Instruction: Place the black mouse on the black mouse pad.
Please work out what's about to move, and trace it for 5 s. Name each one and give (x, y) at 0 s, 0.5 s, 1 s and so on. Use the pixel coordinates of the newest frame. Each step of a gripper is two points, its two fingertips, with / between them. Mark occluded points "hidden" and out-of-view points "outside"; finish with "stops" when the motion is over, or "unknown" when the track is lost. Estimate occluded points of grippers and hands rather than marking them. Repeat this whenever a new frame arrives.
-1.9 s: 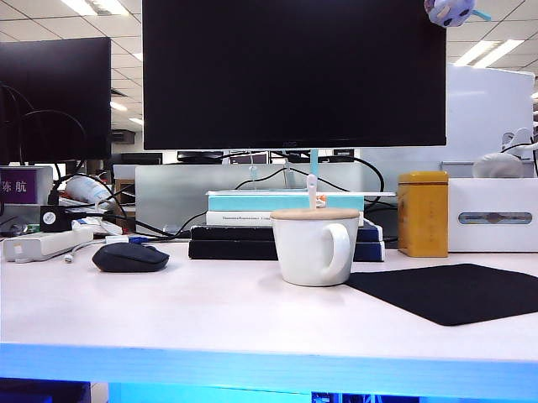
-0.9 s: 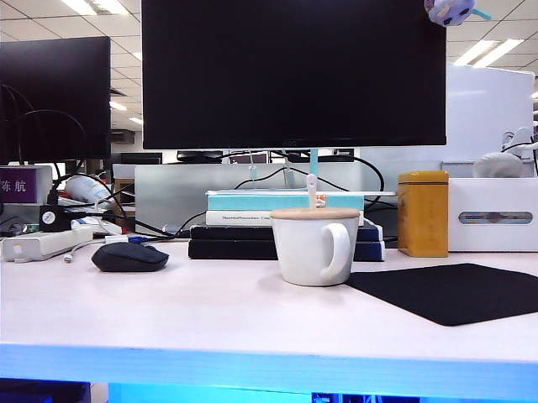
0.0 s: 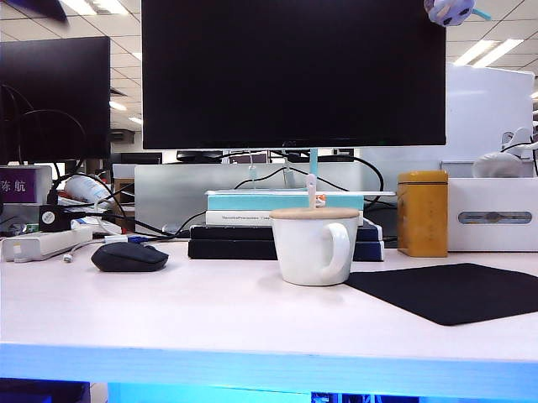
black computer mouse: (130, 257) (130, 257) (130, 257) (130, 257) (130, 257) (130, 257) (130, 256) (127, 255) (119, 255) stops
robot's left gripper: (68, 24)/(69, 24) (126, 131)/(126, 131) (137, 199)/(136, 211) (137, 195)/(129, 222) (147, 210)/(127, 243) (154, 236)/(135, 272) (153, 236)/(136, 273) (148, 246)/(139, 268) (146, 243)/(138, 264) (159, 195)/(157, 215) (139, 210)/(139, 232)

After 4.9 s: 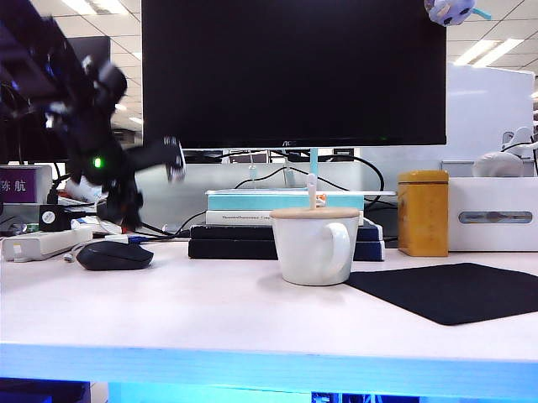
robot's left gripper: (141, 203)/(143, 225) (132, 222)/(132, 229) (122, 248)/(121, 251) (136, 252)/(136, 253) (130, 164)/(131, 164) (131, 186)/(144, 201) (111, 222)/(123, 233) (124, 246)/(135, 255) (115, 268)/(125, 282) (120, 265)/(131, 279) (121, 267)/(129, 277)

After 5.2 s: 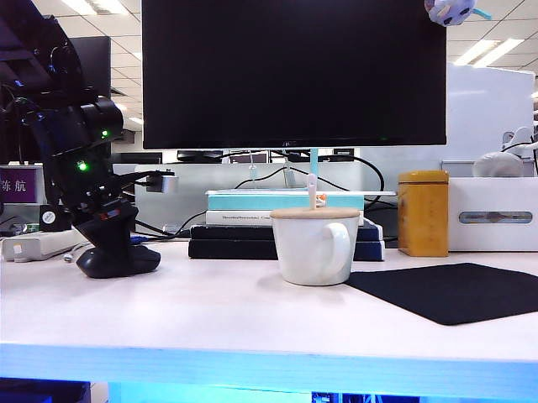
black computer mouse: (119, 261) (174, 163) (267, 115) (371, 81) (421, 147) (454, 185) (490, 218) (482, 218) (463, 246) (467, 271) (467, 272)
robot's left gripper: (122, 265)/(132, 275) (166, 171)/(181, 174) (268, 109)/(289, 106) (369, 88)/(402, 79) (420, 158)/(460, 153) (452, 191)/(495, 192) (490, 219)/outside (478, 209)/(526, 218) (458, 240)/(506, 255) (458, 239)/(513, 256) (464, 60)/(465, 60)

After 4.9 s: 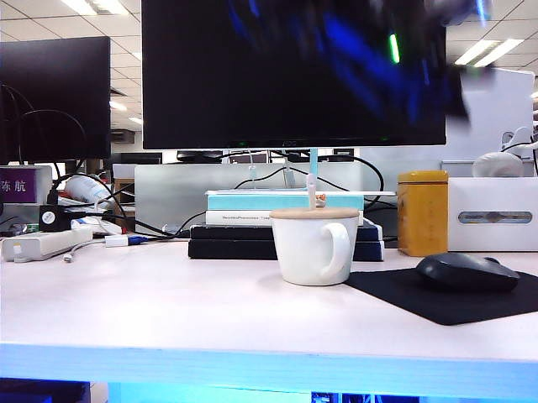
robot's left gripper: (475, 113)/(478, 113) outside outside outside (13, 127)/(13, 126) (27, 226)/(27, 226) (20, 225)/(21, 225) outside outside stops

